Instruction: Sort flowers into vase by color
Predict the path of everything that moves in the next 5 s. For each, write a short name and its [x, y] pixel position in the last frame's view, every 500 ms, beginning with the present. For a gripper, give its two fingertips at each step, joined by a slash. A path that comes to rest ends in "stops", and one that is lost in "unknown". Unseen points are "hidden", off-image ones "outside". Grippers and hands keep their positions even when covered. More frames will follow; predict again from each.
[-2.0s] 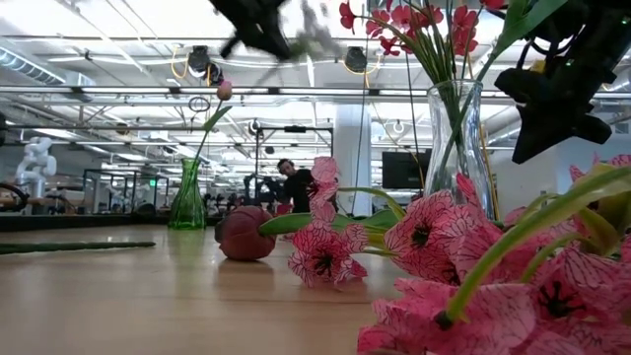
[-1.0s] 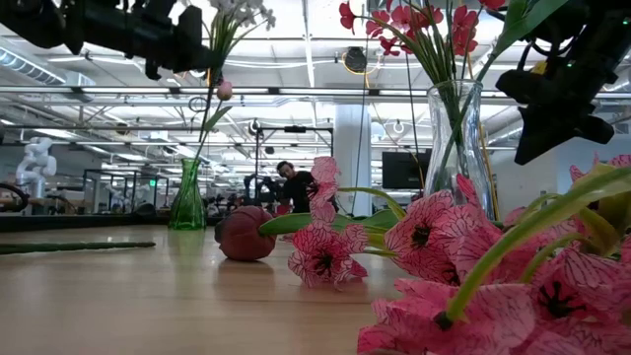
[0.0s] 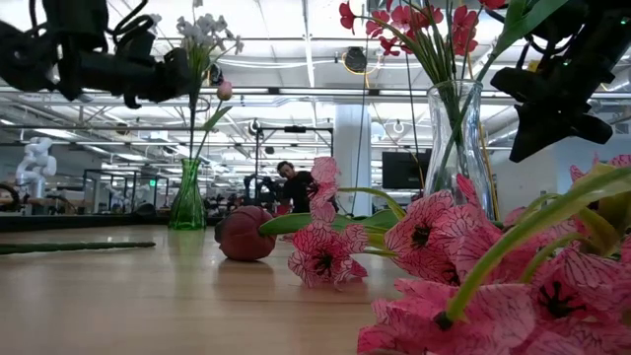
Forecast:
white flower bunch: [202, 84] [203, 111] [203, 133] stops
robot's left gripper: [198, 88]/[198, 88] [203, 121]/[204, 121] [199, 132]/[205, 130] [193, 116]/[203, 113] [183, 117]/[192, 114] [178, 124]/[187, 118] [199, 124]/[208, 116] [226, 116]/[234, 108] [218, 107]/[226, 95] [202, 117]/[206, 108] [182, 127]/[180, 116]
robot's right gripper: [513, 160]/[513, 160] [511, 159]/[511, 159] [511, 159]/[511, 159] [508, 158]/[508, 158] [496, 151]/[496, 151] [493, 150]/[493, 150] [494, 151]/[494, 151] [576, 175]/[576, 175] outside outside outside

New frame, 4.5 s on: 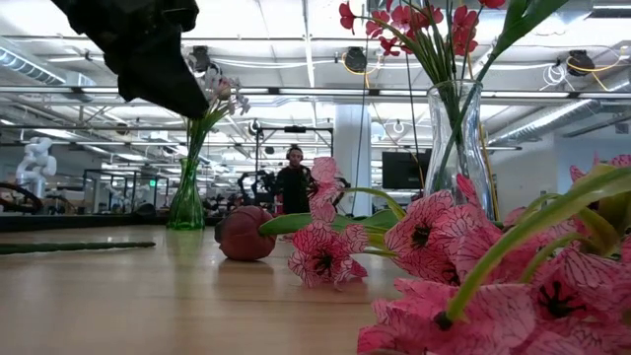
dark red tulip: [360, 229] [360, 229] [360, 229] [360, 229] [360, 229] [360, 229] [365, 220] [372, 209] [377, 202] hidden [449, 20]
pink veined lily bunch: [488, 264] [488, 264] [488, 264] [488, 264] [488, 264] [488, 264] [494, 266] [501, 267] stops
robot's left gripper: [202, 117]/[206, 108] [182, 127]/[180, 116] [170, 125]/[164, 112] [153, 118]/[142, 102] stops
robot's right gripper: outside outside [530, 92]/[528, 104] [441, 128]/[439, 140] [466, 199]/[461, 203] [459, 205]/[455, 204] [462, 231]/[460, 227] [492, 255]/[492, 255] [445, 160]/[445, 160] outside outside

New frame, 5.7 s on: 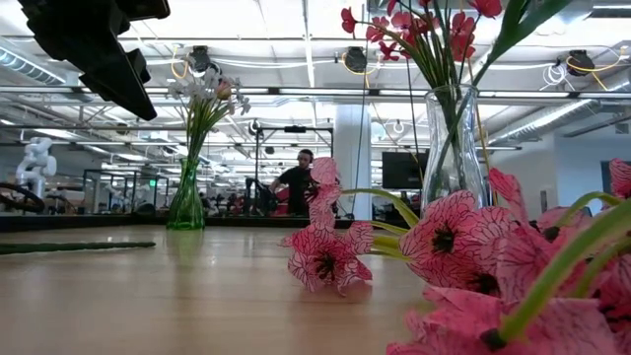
dark red tulip: [444, 30] [436, 43] [429, 55] [425, 61] [422, 66] [423, 68] stops
robot's left gripper: [153, 115]/[142, 100] [153, 115]/[142, 100] [153, 115]/[141, 100] [153, 115]/[141, 100] [158, 111]/[147, 94] [184, 102]/[178, 86] [217, 91]/[220, 73] [223, 88]/[227, 70] [223, 87]/[228, 70] [223, 88]/[228, 71] [230, 93]/[237, 78]
robot's right gripper: outside outside outside outside outside [432, 33]/[432, 33] [450, 107]/[450, 107] [472, 185]/[477, 185] [441, 203]/[460, 206] [436, 238]/[455, 239] [431, 208]/[431, 208]

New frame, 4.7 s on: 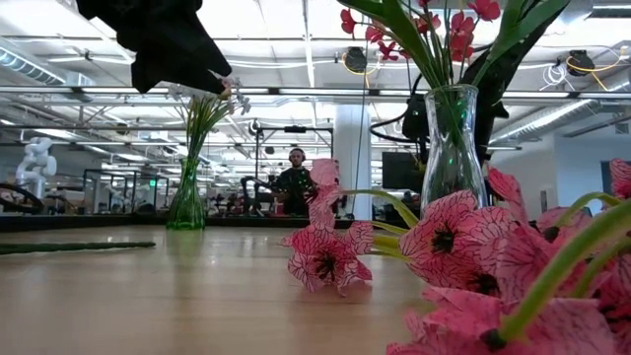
small pale pink tulip: hidden [439, 158] [454, 25] hidden hidden [272, 18] [258, 18] [242, 20] [221, 32] [200, 45] [186, 57]
robot's left gripper: [225, 89]/[230, 72] [233, 95]/[241, 80] [273, 28]/[280, 10] outside outside outside outside outside outside [187, 16]/[187, 16] [190, 42]/[190, 42]
robot's right gripper: [441, 241]/[452, 241] [423, 171]/[424, 171] [433, 48]/[433, 48] outside outside outside outside outside outside [405, 24]/[409, 30] [441, 73]/[446, 81]

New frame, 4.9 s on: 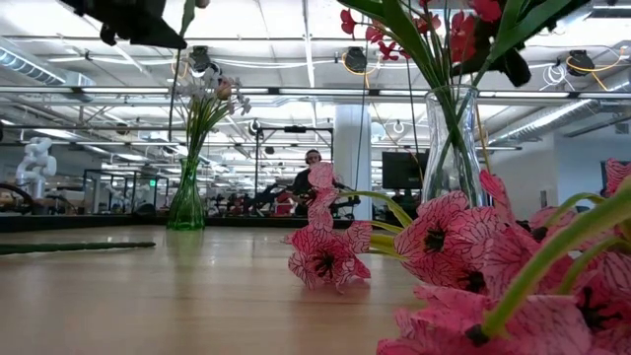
small pale pink tulip: [182, 54] [200, 68] [212, 80] [212, 91] [210, 106] [207, 120] [207, 131] [210, 137] [212, 142] stops
robot's left gripper: [186, 44]/[186, 44] [203, 57]/[203, 57] [211, 72]/[211, 72] [214, 67]/[214, 67] [211, 84]/[211, 84] [208, 116]/[208, 116] [208, 120]/[212, 119] [208, 103]/[215, 101] [206, 80]/[211, 77] [210, 71]/[215, 65] [214, 78]/[220, 67]
robot's right gripper: [441, 64]/[446, 72] [437, 79]/[442, 88] [435, 75]/[440, 83] [436, 76]/[441, 84] [437, 78]/[442, 86] [436, 77]/[442, 85] [436, 77]/[442, 85] [438, 80]/[443, 88] [443, 90]/[449, 97] [450, 100]/[456, 106] [452, 103]/[458, 109]

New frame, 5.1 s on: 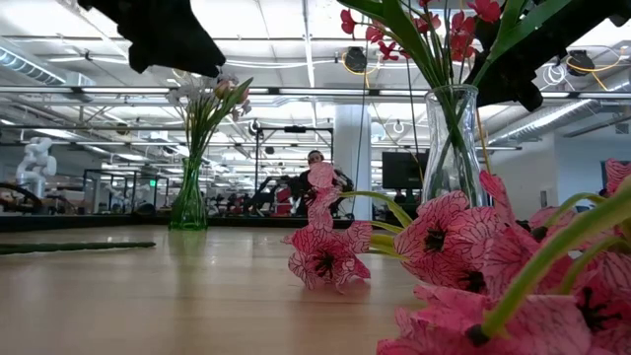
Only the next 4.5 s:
red flower with dark green stem: [54, 247] [54, 247] [54, 247] [54, 247] [54, 247] [54, 247] [54, 247] [54, 247] [67, 239] [87, 228]
robot's left gripper: [219, 73]/[225, 62] [225, 81]/[232, 71] [218, 89]/[225, 77] [217, 90]/[224, 79] [217, 90]/[224, 79] [169, 118]/[179, 103] outside outside [19, 267]/[16, 267] [184, 214]/[181, 214]
robot's right gripper: [453, 103]/[458, 109] [457, 108]/[461, 113] [513, 149]/[517, 152] [535, 158]/[539, 160] [549, 162]/[553, 164] [553, 163]/[557, 165] [544, 160]/[548, 163] [544, 160]/[548, 163] [543, 160]/[547, 163] [535, 157]/[539, 160]

